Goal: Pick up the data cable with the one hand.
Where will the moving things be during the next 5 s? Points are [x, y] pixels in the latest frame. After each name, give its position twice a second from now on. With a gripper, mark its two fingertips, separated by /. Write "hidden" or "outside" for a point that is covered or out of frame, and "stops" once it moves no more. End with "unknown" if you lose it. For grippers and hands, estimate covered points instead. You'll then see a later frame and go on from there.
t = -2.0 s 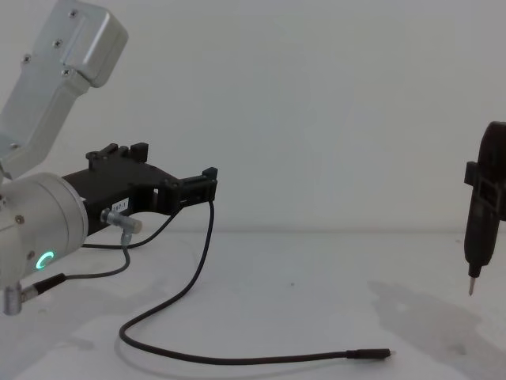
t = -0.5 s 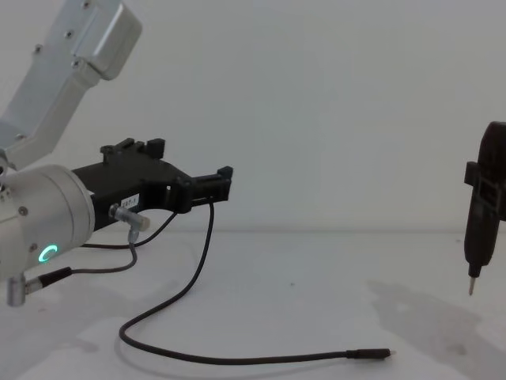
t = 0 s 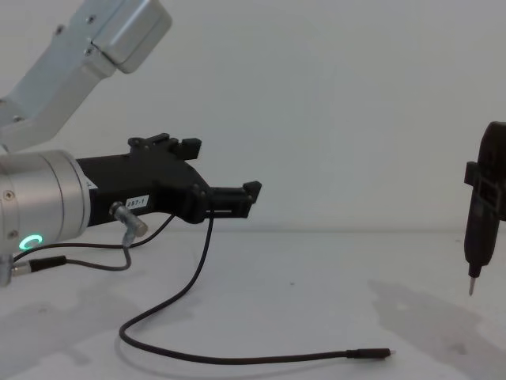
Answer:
black data cable: [185, 291] [185, 291] [185, 291] [185, 291] [185, 291] [185, 291] [185, 291] [185, 290] [185, 288] [181, 283] [180, 282]
left gripper: [195, 146]/[256, 188] [218, 169]/[261, 231] [225, 198]/[259, 265] [232, 227]/[256, 300] [240, 249]/[262, 324] [249, 264]/[272, 341] [258, 280]/[283, 358] [265, 293]/[286, 357] [272, 305]/[287, 352] [275, 318]/[279, 336] [276, 321]/[277, 332]

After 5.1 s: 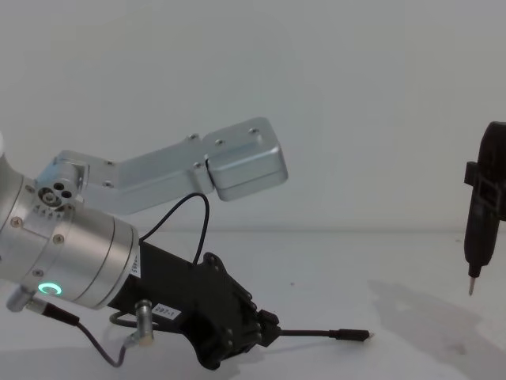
black data cable: [180, 282] [184, 278] [192, 263] [198, 249] [198, 238] stops
black test pen: [485, 203] [489, 180] [498, 164] [504, 148] [499, 135] [483, 131] [474, 132] [473, 140] [474, 141] [469, 137] [467, 136]
left gripper: [276, 321]/[277, 332] [287, 299]/[289, 310] [296, 257]/[298, 269] [303, 221]/[305, 232] [301, 209]/[303, 221] [301, 206]/[302, 218] stops
right gripper: [471, 173]/[488, 192] [477, 150]/[495, 168] outside outside outside outside [499, 72]/[504, 92] [496, 81]/[504, 98] [494, 84]/[504, 100] [489, 78]/[504, 94] [486, 76]/[503, 93]

